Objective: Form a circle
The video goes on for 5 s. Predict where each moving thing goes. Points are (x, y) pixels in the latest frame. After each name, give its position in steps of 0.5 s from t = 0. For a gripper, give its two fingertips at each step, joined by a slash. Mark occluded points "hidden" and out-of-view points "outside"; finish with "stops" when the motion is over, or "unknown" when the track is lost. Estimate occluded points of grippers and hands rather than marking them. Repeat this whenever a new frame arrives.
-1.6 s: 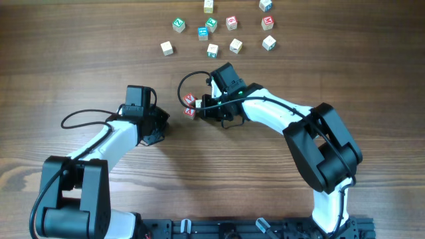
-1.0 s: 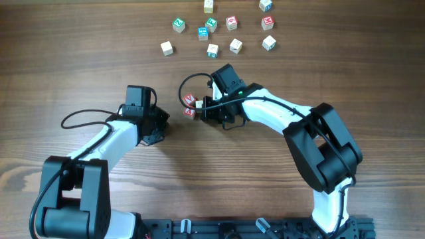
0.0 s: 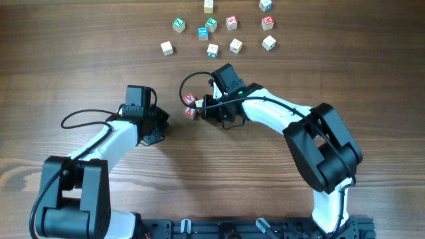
robot's left gripper: (164, 125)/(164, 125) (164, 125)/(164, 125) (164, 125)/(164, 125) (164, 125)/(164, 125) (164, 125)/(164, 125) (164, 125)/(164, 125) (164, 125)/(164, 125) (159, 118)/(159, 117) (155, 118)/(155, 118) stops
robot's right gripper: (203, 116)/(203, 116) (213, 112)/(213, 112) (213, 105)/(213, 105) (210, 106)/(210, 107) (209, 108)/(209, 108) (208, 110)/(208, 110) (208, 110)/(208, 110) (225, 103)/(225, 103) (212, 64)/(212, 64) (194, 86)/(195, 86) (196, 90)/(196, 90)

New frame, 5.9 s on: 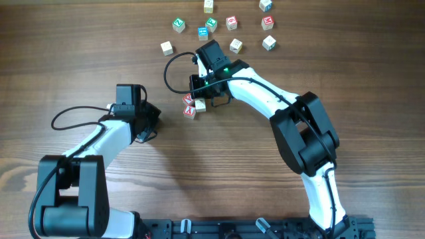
robot's left gripper: (154, 119)/(154, 118) (154, 119)/(154, 119) (154, 119)/(154, 119) (154, 119)/(154, 119) (154, 119)/(154, 119) (155, 116)/(155, 116) (169, 102)/(169, 102) (191, 103)/(191, 103) (189, 107)/(189, 107) stops
robot's right gripper: (192, 93)/(193, 93) (194, 92)/(194, 92) (195, 94)/(195, 94) (194, 95)/(194, 95) (194, 95)/(194, 95) (207, 85)/(208, 85) (218, 82)/(218, 82) (225, 81)/(225, 81) stops

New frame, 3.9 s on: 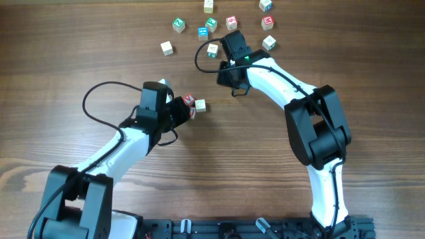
robot's left gripper: (189, 109)/(189, 108) (192, 108)/(192, 108) (190, 108)/(190, 108) (192, 107)/(192, 107) (191, 110)/(191, 110) (191, 111)/(191, 111) (191, 112)/(191, 112) (191, 113)/(191, 113) (189, 112)/(189, 112) (192, 109)/(192, 109) (172, 107)/(172, 107)

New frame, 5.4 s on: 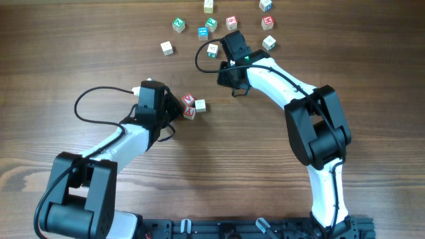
robot's left gripper: (177, 104)/(177, 104) (184, 105)/(184, 105) (184, 106)/(184, 106) (185, 106)/(185, 106) (185, 106)/(185, 106) (186, 106)/(186, 106) (172, 102)/(172, 102) (156, 109)/(156, 109) stops
robot's right gripper: (228, 80)/(228, 80) (228, 80)/(228, 80) (228, 80)/(228, 80) (228, 80)/(228, 80) (228, 80)/(228, 80) (228, 80)/(228, 80) (215, 72)/(216, 72) (195, 84)/(195, 84) (195, 90)/(195, 90) (194, 93)/(194, 93) (195, 95)/(195, 95)

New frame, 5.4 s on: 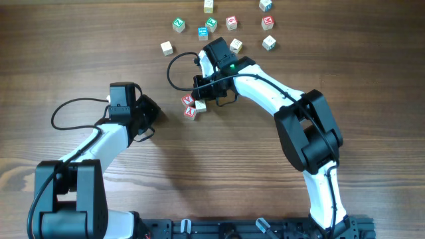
robot's left gripper: (156, 109)/(156, 109) (158, 105)/(158, 105) (175, 103)/(175, 103) (178, 104)/(178, 104) (180, 104)/(180, 104) (181, 105)/(181, 105) (168, 103)/(168, 103) (181, 105)/(181, 105) (182, 104)/(182, 104) (184, 106)/(184, 106) (177, 108)/(177, 108)
robot's right gripper: (193, 96)/(193, 96) (205, 83)/(205, 83) (210, 81)/(210, 81) stops

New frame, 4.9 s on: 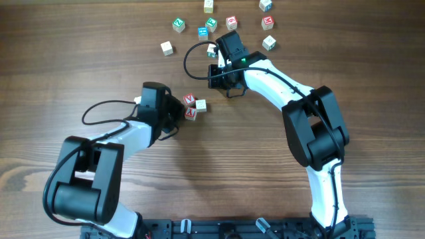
robot's left gripper: (182, 108)/(182, 108) (183, 120)/(183, 120) (187, 122)/(187, 122) (187, 122)/(187, 122) (186, 119)/(186, 119) (187, 123)/(188, 123) (197, 128)/(197, 128) (160, 143)/(160, 143) (145, 139)/(145, 139) stops
robot's right gripper: (211, 83)/(212, 83) (212, 83)/(212, 83) (212, 83)/(212, 83) (212, 83)/(212, 83) (212, 83)/(212, 83) (212, 83)/(212, 83) (212, 84)/(213, 84) (236, 102)/(236, 102) (213, 119)/(213, 119) (202, 121)/(202, 121) (198, 119)/(198, 119)

